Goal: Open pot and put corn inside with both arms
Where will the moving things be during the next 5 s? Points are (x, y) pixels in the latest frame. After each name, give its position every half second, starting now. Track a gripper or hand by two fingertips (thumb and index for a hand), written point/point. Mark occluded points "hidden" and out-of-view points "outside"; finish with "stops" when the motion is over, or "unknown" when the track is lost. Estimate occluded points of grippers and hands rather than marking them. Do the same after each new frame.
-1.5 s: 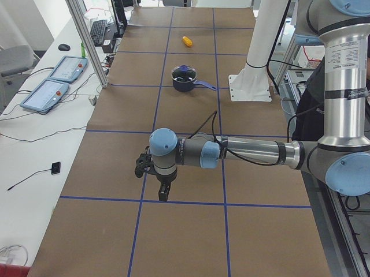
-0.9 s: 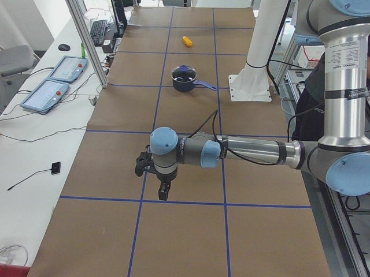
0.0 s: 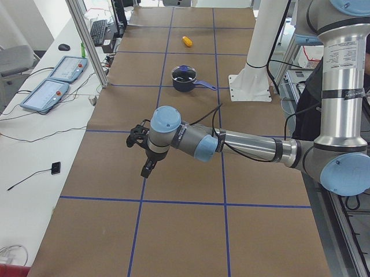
hand on the left: outside outside outside (332, 32)/(327, 36) (333, 32)/(327, 36) (334, 33)/(328, 37) (336, 38)/(328, 41) (338, 52)/(326, 52) (341, 62)/(326, 60) (345, 68)/(328, 66) (349, 72)/(330, 71)
hand on the right: outside outside outside outside outside outside outside outside (328, 48)/(321, 53) (333, 55)/(328, 60) (336, 60)/(333, 64)
robot's left gripper: (147, 175)/(157, 158) (140, 155)/(151, 139) (148, 130)/(155, 115) (159, 106)/(163, 93) (178, 83)/(179, 72) (187, 71)/(186, 62) (185, 72)/(185, 63) (184, 74)/(184, 65) (184, 75)/(184, 68) (185, 69)/(185, 62) (180, 76)/(182, 70)
robot's right gripper: (179, 5)/(177, 0) (175, 7)/(173, 2) (174, 11)/(172, 7) stops

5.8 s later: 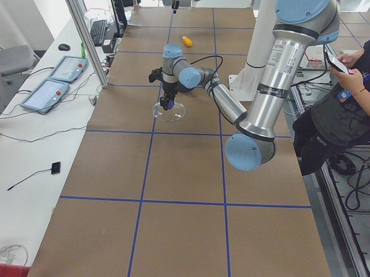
glass lid with blue knob: (169, 111) (181, 142) (185, 157) (186, 164) (186, 166) stops
hand on the left: (349, 70)/(331, 69) (351, 71)/(335, 69) (351, 72)/(336, 69) (351, 73)/(336, 69) (351, 73)/(337, 71) (349, 74)/(338, 72) outside outside outside outside outside
hand on the right: (338, 57)/(334, 62) (340, 58)/(336, 63) (341, 59)/(337, 64) (342, 60)/(338, 64) (344, 63)/(340, 64) (347, 66)/(342, 64) outside outside outside outside outside
robot's left gripper: (168, 124)/(174, 117) (180, 149)/(187, 141) (182, 162)/(189, 154) (183, 165)/(190, 156) (181, 165)/(191, 154) (173, 165)/(183, 151) (158, 178)/(169, 163) (153, 196)/(163, 177) (151, 198)/(161, 179) stops
robot's right gripper: (175, 14)/(173, 10) (174, 15)/(173, 10) (174, 15)/(173, 10) (174, 15)/(173, 10) (174, 15)/(173, 10) (174, 15)/(173, 10) (174, 15)/(173, 10) (174, 16)/(173, 11) (179, 24)/(180, 20) (180, 31)/(185, 27) (183, 40)/(188, 35)

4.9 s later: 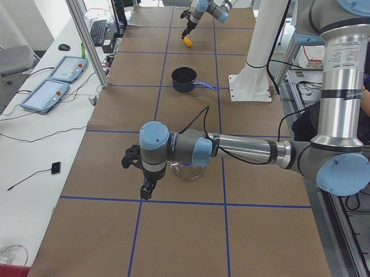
yellow corn cob: (187, 42) (187, 41) (186, 41) (183, 40) (177, 39) (177, 51) (179, 64) (183, 78) (183, 80) stops
robot's left gripper: (149, 196)/(160, 178) (148, 196)/(159, 177) (148, 196)/(159, 177) (148, 196)/(159, 177) (149, 196)/(159, 177) (149, 196)/(159, 177) (149, 195)/(159, 177) (149, 195)/(159, 176) (150, 194)/(160, 175) (154, 192)/(162, 173) (169, 203)/(175, 182)
robot's right gripper: (182, 39)/(187, 34) (183, 43)/(188, 38) (184, 43)/(187, 41) (181, 41)/(183, 38) (175, 42)/(175, 39) (173, 52)/(173, 50) (177, 68)/(177, 66) (180, 77)/(180, 72) (169, 67)/(171, 61) (152, 40)/(152, 34) (152, 18)/(151, 13)

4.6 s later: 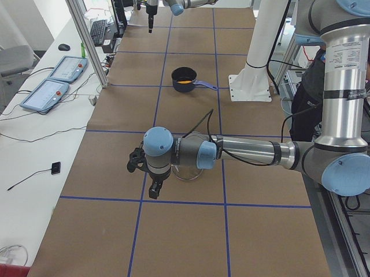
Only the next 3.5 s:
robot's left gripper: (156, 194)/(164, 174) (170, 203)/(176, 182) stops
robot's right gripper: (150, 35)/(150, 29) (155, 16)/(154, 11) (174, 8)/(173, 3) (182, 8)/(182, 3) stops

